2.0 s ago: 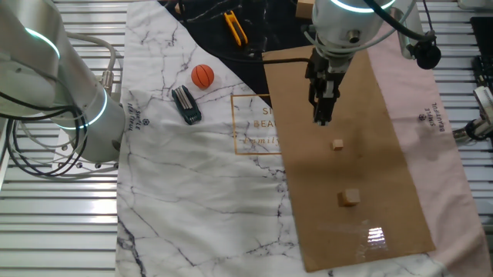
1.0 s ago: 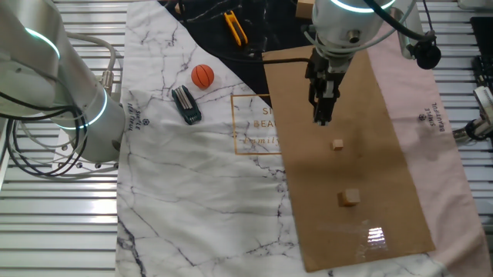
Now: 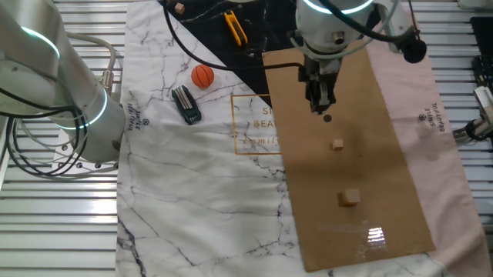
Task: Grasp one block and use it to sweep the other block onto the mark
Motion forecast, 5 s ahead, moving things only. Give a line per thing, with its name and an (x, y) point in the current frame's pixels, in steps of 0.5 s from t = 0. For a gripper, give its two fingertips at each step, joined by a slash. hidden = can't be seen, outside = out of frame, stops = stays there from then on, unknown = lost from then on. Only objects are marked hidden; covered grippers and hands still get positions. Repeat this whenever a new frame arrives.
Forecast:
gripper: (313, 95)/(316, 110) (314, 102)/(314, 102) (314, 102)/(314, 102) (314, 102)/(314, 102) (314, 102)/(314, 102) (314, 111)/(314, 111) (320, 144)/(320, 144) (334, 156)/(334, 156) (339, 162)/(339, 162) (346, 163)/(346, 163) (348, 174)/(348, 174)

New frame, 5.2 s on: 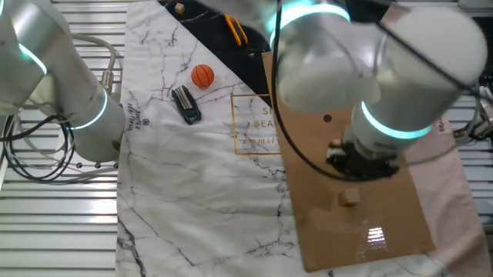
gripper: (348, 178)/(348, 178) (352, 186)/(352, 186) (356, 192)/(356, 192) (360, 195)/(360, 195) (359, 193)/(359, 193) (352, 195)/(352, 195) (352, 195)/(352, 195) (352, 195)/(352, 195) (344, 196)/(361, 194) (339, 196)/(364, 193) (338, 196)/(363, 194)

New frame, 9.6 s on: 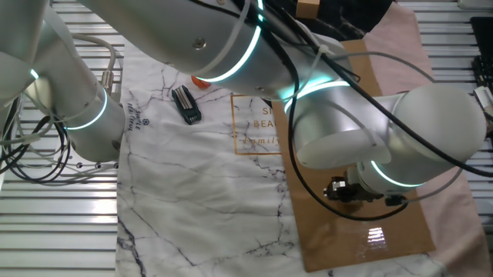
large wooden block: (350, 198) (350, 198) (350, 198) (350, 198) (350, 198) (350, 198) (348, 198) (347, 196) (349, 193) (350, 189) (349, 182)
gripper: (335, 198)/(360, 197) (335, 198)/(360, 197) (335, 198)/(360, 198) (334, 198)/(359, 198) (334, 199)/(359, 199) (335, 198)/(359, 199) (340, 199)/(352, 199) (341, 198)/(352, 198) (344, 193)/(356, 193) (345, 189)/(356, 189) (345, 184)/(356, 183)

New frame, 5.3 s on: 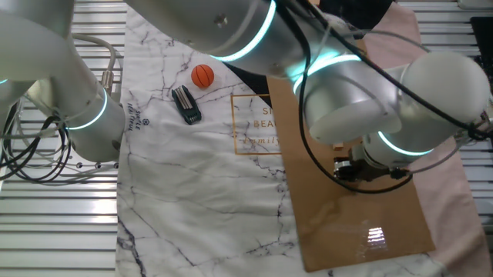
large wooden block: (348, 178) (345, 173) (341, 167) (342, 161) (341, 157) (341, 155) (341, 153) (340, 153) (339, 151) (339, 147) (338, 143)
gripper: (344, 179)/(355, 179) (341, 175)/(352, 174) (338, 168)/(349, 168) (338, 163)/(349, 163) (337, 160)/(348, 160) (337, 157)/(348, 157) (337, 156)/(348, 156) (335, 156)/(345, 156) (335, 152)/(345, 152) (335, 148)/(345, 148) (334, 143)/(344, 142)

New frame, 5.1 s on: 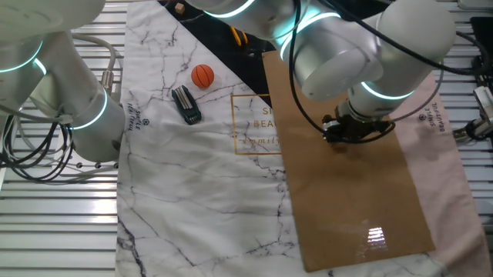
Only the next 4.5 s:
large wooden block: (337, 142) (338, 142) (338, 141) (338, 140) (338, 138) (337, 136) (336, 134) stops
gripper: (333, 143)/(344, 142) (333, 141)/(344, 141) (333, 140)/(343, 139) (333, 138)/(343, 138) (333, 136)/(343, 136) (333, 135)/(343, 134) (332, 131)/(342, 131) stops

